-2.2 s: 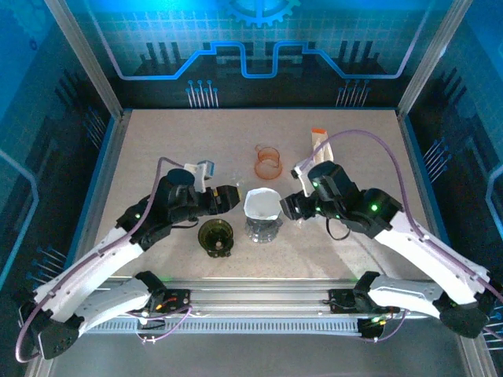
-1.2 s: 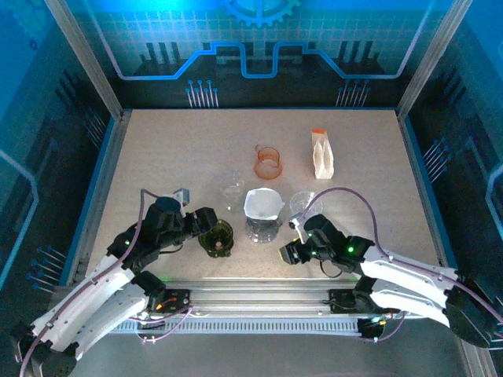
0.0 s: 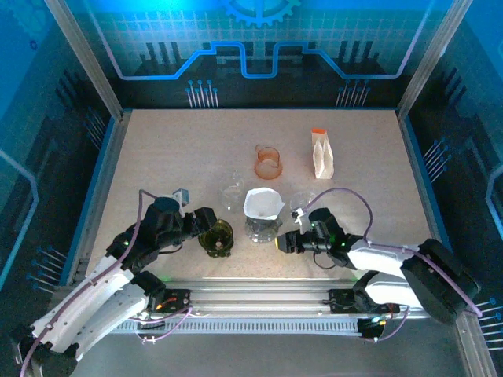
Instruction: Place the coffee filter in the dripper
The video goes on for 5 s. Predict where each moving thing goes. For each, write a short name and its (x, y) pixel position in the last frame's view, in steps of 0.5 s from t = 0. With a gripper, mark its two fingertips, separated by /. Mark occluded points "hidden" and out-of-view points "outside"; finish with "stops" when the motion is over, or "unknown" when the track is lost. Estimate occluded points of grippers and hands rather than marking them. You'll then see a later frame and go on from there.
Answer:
gray mug with paper-lined dripper: (263, 214) (261, 213) (257, 210) (246, 203) (234, 196) (222, 188) (210, 179) (206, 175) stops
clear glass cup: (233, 192) (233, 192) (233, 190) (230, 184) (227, 177) (224, 171) stops
robot's left gripper: (202, 221)/(215, 215) (201, 222)/(215, 216) (200, 222)/(214, 216) (199, 223)/(213, 216) (196, 224)/(210, 218) (192, 225)/(206, 219) (188, 226)/(202, 220) (188, 227)/(201, 220) (189, 230)/(202, 223) (195, 233)/(208, 227) (197, 232)/(210, 225)
robot's right gripper: (276, 240)/(285, 238) (271, 237)/(275, 236) (267, 232)/(271, 231) (258, 227)/(262, 226) (246, 219)/(250, 218) (232, 212)/(236, 211) (217, 205)/(220, 204) (214, 203)/(219, 202) (228, 209)/(237, 207) (251, 194)/(264, 191) (256, 164)/(270, 160)

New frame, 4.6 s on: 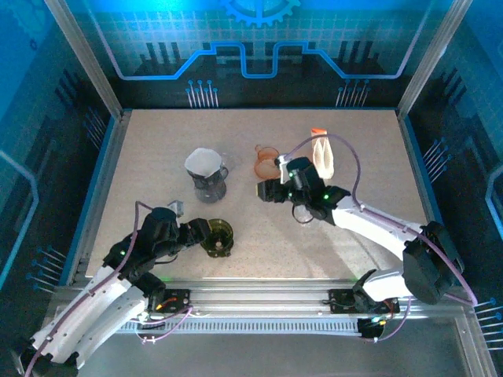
clear glass cup: (226, 167) (226, 167) (226, 167) (226, 167) (226, 167) (229, 168) (231, 168) (240, 175) (251, 189) (256, 212) (263, 222)
robot's right gripper: (260, 187)/(274, 183) (249, 159)/(263, 154) (238, 158)/(248, 150) (234, 163)/(243, 154) (233, 165)/(241, 157) (236, 167)/(240, 163) (243, 169)/(246, 167) (253, 181)/(256, 179) (266, 200)/(268, 199) (271, 226)/(273, 224) (278, 237)/(282, 233)

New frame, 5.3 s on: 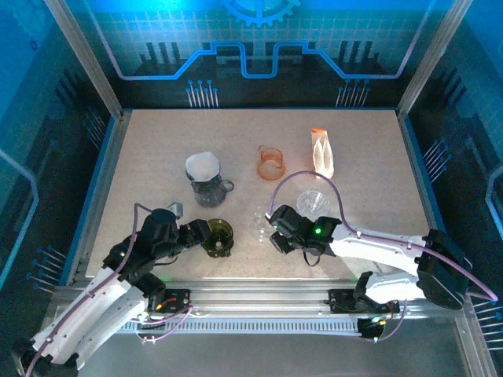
clear ribbed dripper: (313, 207) (313, 207) (313, 207) (313, 207) (313, 204) (314, 200) (276, 202) (267, 208) stops
robot's right gripper: (276, 238)/(286, 231) (294, 225)/(311, 218) (315, 229)/(333, 227) (312, 225)/(326, 223) (315, 222)/(320, 221) (317, 216)/(320, 215) (283, 213)/(286, 211) (280, 223)/(282, 221) (281, 225)/(283, 223) (277, 229)/(288, 220) (281, 223)/(297, 211)

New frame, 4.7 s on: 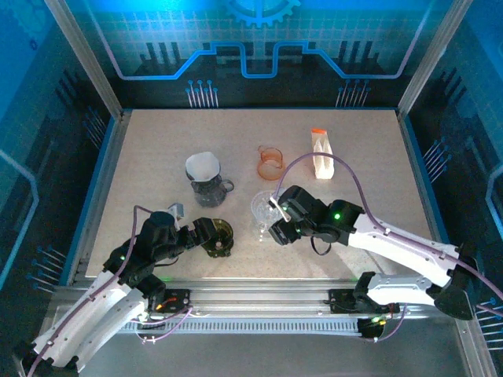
white paper coffee filter: (321, 156) (321, 156) (321, 156) (321, 156) (321, 156) (321, 156) (321, 156) (321, 156) (317, 152) (315, 159) (305, 180)
robot's right gripper: (275, 230)/(290, 218) (291, 213)/(307, 204) (319, 179)/(326, 179) (321, 151)/(326, 151) (317, 144)/(321, 144) (317, 142)/(321, 142) (317, 143)/(320, 143) (320, 142)/(320, 142) (327, 135)/(327, 135) (327, 138)/(327, 138) (314, 167)/(314, 167)

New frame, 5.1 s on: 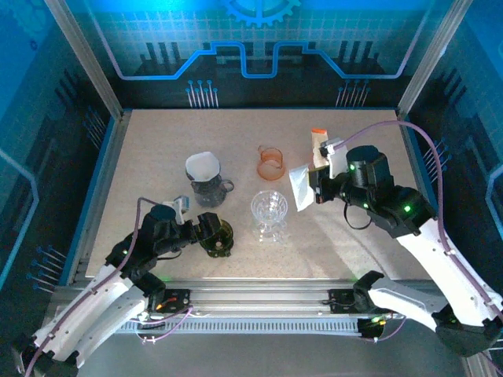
white paper coffee filter: (302, 187) (289, 213) (281, 210) (274, 208) (274, 208) (273, 207) (269, 204) stops
robot's left gripper: (201, 229)/(220, 220) (201, 229)/(220, 220) (205, 224)/(223, 217) (223, 207)/(239, 204) (253, 200)/(264, 203) (255, 201)/(264, 203) (252, 201)/(261, 203) (250, 203)/(259, 204) (248, 210)/(256, 211) stops
robot's right gripper: (310, 173)/(310, 173) (291, 194)/(291, 194) (281, 190)/(281, 190) (281, 189)/(281, 189) (280, 189)/(281, 189) (279, 187)/(279, 187) (275, 195)/(288, 188) (275, 200)/(286, 194) (276, 203)/(287, 197) (280, 198)/(287, 194) (283, 196)/(284, 196)

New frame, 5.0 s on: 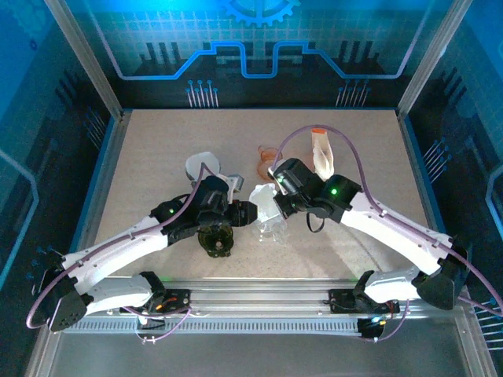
robot's right gripper: (283, 196)/(284, 196) (277, 198)/(289, 192) (279, 199)/(281, 198) (282, 200)/(282, 200) (282, 201)/(282, 201) (282, 201)/(282, 201) (273, 201)/(287, 192) (269, 207)/(283, 198) stops

